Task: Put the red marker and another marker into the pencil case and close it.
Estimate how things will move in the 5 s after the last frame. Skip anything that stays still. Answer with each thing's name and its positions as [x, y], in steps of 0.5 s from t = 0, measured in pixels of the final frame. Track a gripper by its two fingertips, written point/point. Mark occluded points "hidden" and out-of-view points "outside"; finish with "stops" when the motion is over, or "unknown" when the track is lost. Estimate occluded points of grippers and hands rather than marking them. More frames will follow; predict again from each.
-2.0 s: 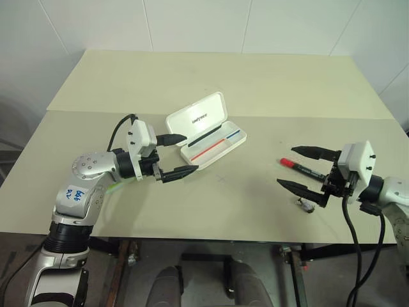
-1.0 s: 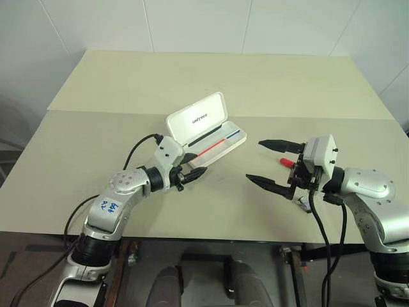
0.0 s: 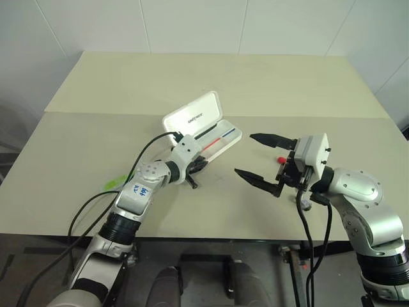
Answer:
white pencil case: [203, 130] [206, 133] [200, 152] [212, 157] [218, 161] [218, 161] [217, 161] [214, 161] [212, 161] [208, 161] [208, 161]
red-capped black marker: [300, 169] [298, 167] [300, 166] [298, 167] [298, 167] [298, 167] [297, 167] [294, 166] [291, 168] [273, 153] [220, 174]
green highlighter: [123, 180] [119, 181] [119, 181] hidden hidden hidden hidden hidden hidden [107, 189] hidden
small grey eraser: [303, 203] [300, 200] [301, 200] [299, 199] [299, 199] [299, 199] [299, 199] [296, 197] [294, 195] [290, 194] [290, 194]
left gripper: [205, 158]/[208, 162] [206, 162]/[208, 165] [187, 183]/[188, 186] [195, 187]/[196, 192] [198, 185]/[198, 196] [195, 173]/[197, 201] [192, 167]/[196, 201] [199, 159]/[204, 193] [201, 156]/[206, 191] [187, 157]/[193, 191] [173, 160]/[180, 193]
right gripper: [249, 136]/[234, 169] [249, 135]/[233, 168] [267, 157]/[256, 191] [270, 158]/[259, 191] [269, 155]/[257, 188] [270, 154]/[259, 185] [294, 148]/[282, 174] [293, 157]/[285, 176] [289, 163]/[284, 169] [271, 149]/[270, 157] [219, 169]/[217, 178]

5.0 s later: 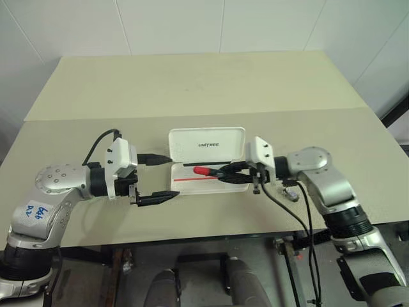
red-capped black marker: [220, 174] [210, 172] [207, 169] [205, 168] [206, 168] [203, 169] [203, 169] [206, 169] stops
green highlighter: hidden hidden hidden hidden hidden [107, 188] [106, 189] [111, 185] [123, 184] [160, 180] [194, 179]
left gripper: [173, 160]/[180, 193] [173, 160]/[181, 192] [174, 160]/[183, 192] [176, 159]/[184, 192] [156, 162]/[166, 192] [104, 166]/[121, 189] [99, 176]/[115, 196] [109, 182]/[120, 193] [122, 181]/[130, 190] [158, 175]/[163, 188] [193, 173]/[196, 185]
right gripper: [219, 169]/[217, 178] [206, 163]/[205, 176] [197, 157]/[197, 173] [199, 153]/[198, 176] [233, 150]/[228, 182] [254, 146]/[246, 178] [252, 141]/[243, 173] [252, 140]/[242, 173] [252, 145]/[243, 178] [259, 160]/[252, 193] [273, 171]/[263, 205]

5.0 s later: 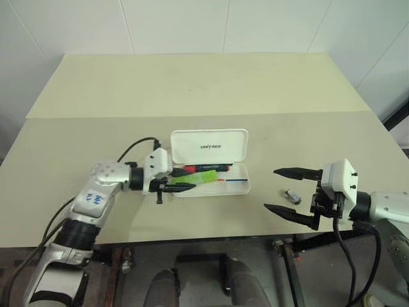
green highlighter: [194, 179] [203, 182] [205, 184] [207, 190] stops
small grey eraser: [293, 196] [293, 196] [295, 197] [297, 199] [296, 198] [293, 195] [293, 193] [293, 191] [245, 184] [241, 183] [240, 185]
left gripper: [193, 173]/[196, 185] [201, 175]/[204, 187] [206, 177]/[207, 190] [209, 171]/[210, 190] [209, 165]/[211, 190] [204, 161]/[207, 194] [203, 158]/[207, 192] [201, 156]/[206, 191] [193, 163]/[197, 197] [192, 162]/[197, 196] [190, 162]/[195, 196]
right gripper: [273, 171]/[263, 205] [277, 169]/[264, 203] [277, 166]/[263, 199] [279, 167]/[264, 198] [299, 178]/[282, 202] [312, 189]/[296, 207] [302, 188]/[291, 199] [292, 186]/[286, 192] [245, 179]/[241, 188] [240, 178]/[238, 187] [245, 177]/[244, 184]

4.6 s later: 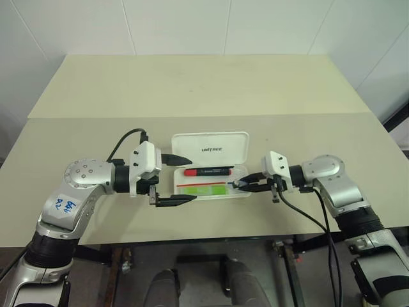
white pencil case: [211, 166] [211, 166] [211, 166] [210, 166] [211, 166] [211, 167] [212, 167] [213, 177] [215, 184] stops
left gripper: [192, 162]/[197, 196] [189, 162]/[194, 195] [185, 161]/[191, 195] [176, 156]/[183, 189] [169, 151]/[176, 178] [171, 147]/[175, 162] [173, 143]/[174, 146] [179, 156]/[180, 160] [195, 180]/[195, 182] [197, 183]/[198, 186] [188, 172]/[192, 185]
right gripper: [239, 179]/[238, 188] [247, 176]/[246, 183] [255, 174]/[255, 178] [263, 161]/[261, 180] [267, 148]/[262, 183] [269, 145]/[263, 180] [272, 143]/[264, 178] [272, 145]/[263, 180] [272, 144]/[262, 179] stops

